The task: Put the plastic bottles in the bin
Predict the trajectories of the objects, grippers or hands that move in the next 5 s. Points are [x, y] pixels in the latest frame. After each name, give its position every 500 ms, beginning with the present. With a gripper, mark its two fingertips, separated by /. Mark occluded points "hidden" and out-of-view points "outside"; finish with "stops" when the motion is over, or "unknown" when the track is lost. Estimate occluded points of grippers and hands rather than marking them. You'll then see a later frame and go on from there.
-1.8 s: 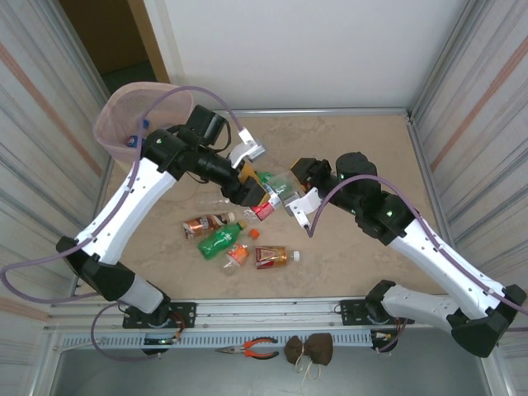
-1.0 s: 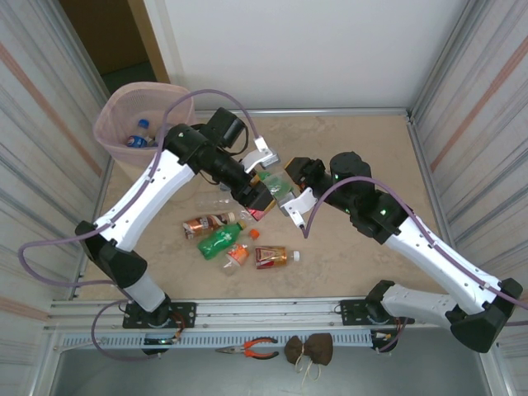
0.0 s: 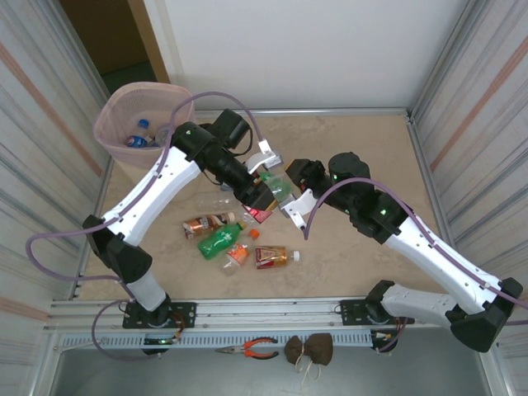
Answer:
clear bottle with red cap and label: [266, 199] [265, 193] [248, 175] [206, 141] [164, 107] [158, 109] [161, 120] [163, 130] [165, 134] stops
robot's left gripper: [269, 198]/[275, 207] [268, 198]/[273, 207] [257, 169]/[265, 176] [208, 120]/[219, 123] [156, 99]/[169, 100] [157, 113]/[169, 112] [165, 135]/[177, 134] [160, 138]/[179, 138] [147, 128]/[169, 129] stops
robot's right gripper: [292, 174]/[287, 167] [293, 179]/[284, 163] [296, 189]/[298, 166] [295, 188]/[305, 161] [292, 189]/[302, 162] [291, 191]/[300, 164] [293, 194]/[302, 167] [293, 192]/[303, 164] [297, 179]/[315, 150] [297, 161]/[320, 139] [283, 177]/[297, 159]

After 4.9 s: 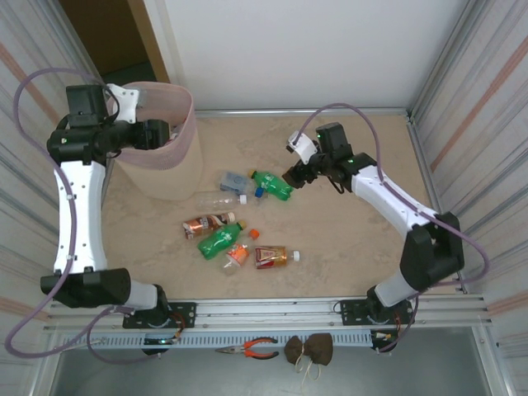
green bottle with yellow cap: [271, 184] [271, 184] [272, 184] [272, 182] [286, 158] [300, 134] [311, 117] [305, 118] [300, 122] stops
robot's left gripper: [144, 127]/[167, 129] [150, 132]/[172, 134] [153, 134]/[174, 135] [156, 136]/[176, 137] [164, 131]/[181, 131] [197, 119]/[211, 123] [238, 111]/[252, 124] [278, 111]/[287, 135] [301, 119]/[305, 142] stops
robot's right gripper: [286, 173]/[301, 154] [278, 188]/[289, 171] [277, 200]/[284, 185] [280, 197]/[286, 185] [297, 176]/[308, 166] [297, 155]/[309, 144] [301, 139]/[314, 125] [294, 145]/[305, 127] [289, 150]/[299, 130] stops

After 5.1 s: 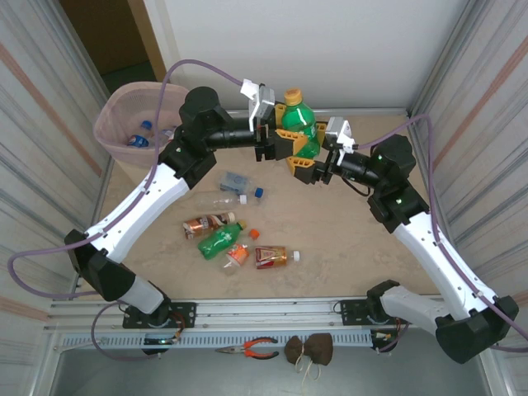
green bottle with yellow cap: [300, 126] [247, 102] [194, 77] [160, 79] [147, 96] [147, 113] [148, 126] [152, 131] [151, 131] [153, 127] [153, 125]
robot's left gripper: [303, 120]/[306, 139] [279, 104]/[288, 120] [191, 69]/[208, 79] [144, 75]/[163, 81] [140, 91]/[158, 96] [141, 112]/[158, 117] [142, 122]/[158, 126] [151, 124]/[171, 127] [144, 103]/[167, 107] [146, 103]/[168, 106] [156, 120]/[176, 123]
robot's right gripper: [288, 156]/[299, 131] [297, 163]/[315, 132] [298, 163]/[317, 133] [297, 164]/[316, 134] [297, 162]/[316, 132] [297, 162]/[316, 132] [297, 163]/[316, 133] [299, 163]/[318, 133] [300, 163]/[319, 133] [287, 161]/[303, 136] [269, 180]/[276, 160]

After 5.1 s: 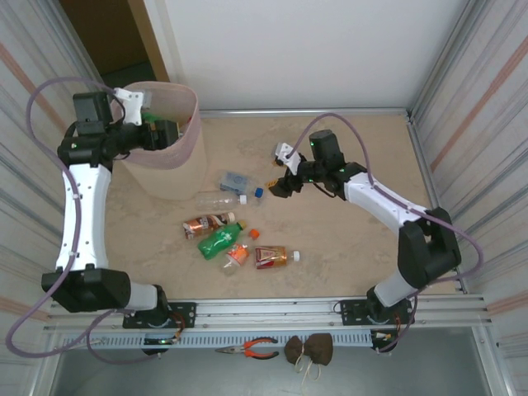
clear bottle with blue cap and pale blue label: [239, 185] [239, 185] [239, 185] [239, 185] [239, 184] [249, 167] [255, 173] [257, 195] [258, 205] [258, 210] [257, 212]
robot's left gripper: [158, 127]/[178, 128] [166, 141]/[184, 146] [168, 142]/[187, 151] [159, 156]/[175, 159] [162, 157]/[177, 159] [174, 153]/[190, 160] [209, 152]/[223, 169] [242, 181]/[251, 201] [248, 200]/[254, 220] [253, 203]/[257, 225] [258, 212]/[258, 225]
robot's right gripper: [266, 184]/[273, 165] [254, 195]/[259, 178] [253, 196]/[257, 181] [254, 194]/[257, 183] [255, 192]/[257, 185] [267, 178]/[270, 170] [278, 175]/[278, 166] [278, 193]/[275, 185] [282, 204]/[278, 197] stops

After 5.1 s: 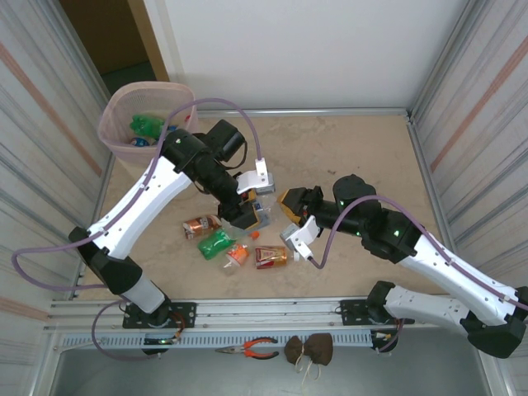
green bottle with yellow cap: [149, 126] [149, 126] hidden [149, 126] [150, 127] [150, 127] [153, 130] [161, 128] stops
clear bottle with blue cap and pale blue label: [257, 213] [250, 191] [215, 142] [167, 108] [145, 109] [130, 118] [123, 124] [129, 130] [136, 134] stops
robot's left gripper: [258, 212]/[258, 225] [247, 189]/[251, 201] [211, 143]/[221, 154] [160, 103]/[175, 112] [116, 101]/[133, 106] [114, 120]/[129, 122] [121, 131]/[135, 131] [130, 144]/[147, 142] [117, 123]/[141, 122] [124, 115]/[146, 114] [134, 119]/[154, 118]
robot's right gripper: [284, 207]/[280, 200] [291, 201]/[287, 181] [298, 192]/[298, 171] [297, 188]/[298, 167] [297, 188]/[299, 166] [297, 187]/[300, 166] [297, 189]/[299, 168] [297, 190]/[299, 168] [296, 191]/[299, 169] [291, 212]/[291, 186] [291, 248]/[288, 225]

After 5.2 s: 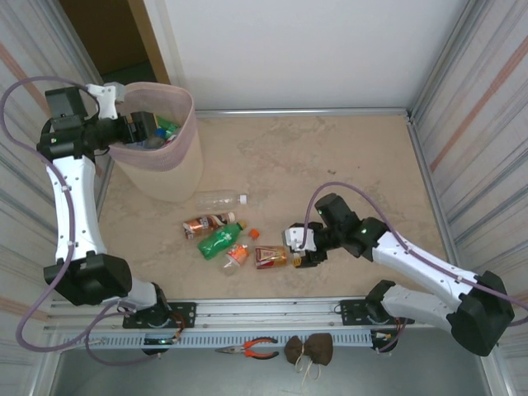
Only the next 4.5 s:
bottle with red and gold label and white cap: [276, 257] [276, 257] [276, 257] [276, 256] [277, 248] [285, 229] [285, 208] [280, 201] stops
robot's left gripper: [135, 122]/[155, 120] [136, 122]/[156, 121] [137, 123]/[156, 122] [137, 123]/[157, 122] [140, 121]/[159, 120] [180, 124]/[197, 129] [245, 164]/[257, 183] [272, 187]/[279, 208] [278, 203]/[281, 218] [273, 207]/[275, 223]
robot's right gripper: [291, 259]/[288, 238] [292, 264]/[290, 245] [294, 263]/[292, 249] [295, 261]/[293, 250] [295, 251]/[295, 242] [307, 225]/[305, 217] [308, 201]/[305, 195] [302, 192]/[298, 186] stops

